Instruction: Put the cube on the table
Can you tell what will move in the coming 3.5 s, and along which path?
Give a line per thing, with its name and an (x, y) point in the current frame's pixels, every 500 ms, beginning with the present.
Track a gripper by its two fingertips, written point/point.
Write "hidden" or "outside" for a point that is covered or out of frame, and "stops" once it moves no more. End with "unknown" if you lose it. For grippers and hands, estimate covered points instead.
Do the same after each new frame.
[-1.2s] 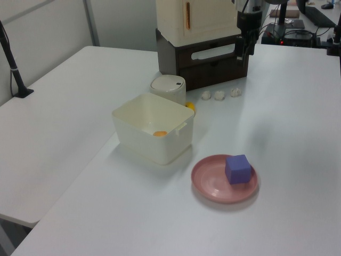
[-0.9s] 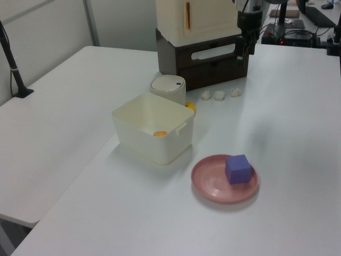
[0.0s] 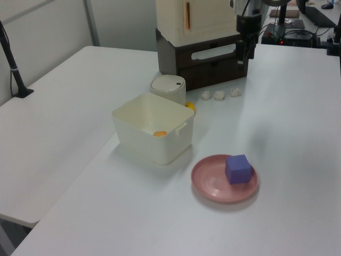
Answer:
purple cube: (238, 170) (238, 170) (238, 170) (238, 170) (238, 165) (236, 139) (234, 103) (241, 108)
gripper: (251, 60)/(242, 71) (249, 89)/(247, 101) (250, 112)/(254, 127) (244, 152)/(251, 170) (236, 163)/(240, 179) (232, 123)/(233, 133) (235, 99)/(233, 109) (237, 70)/(231, 82)

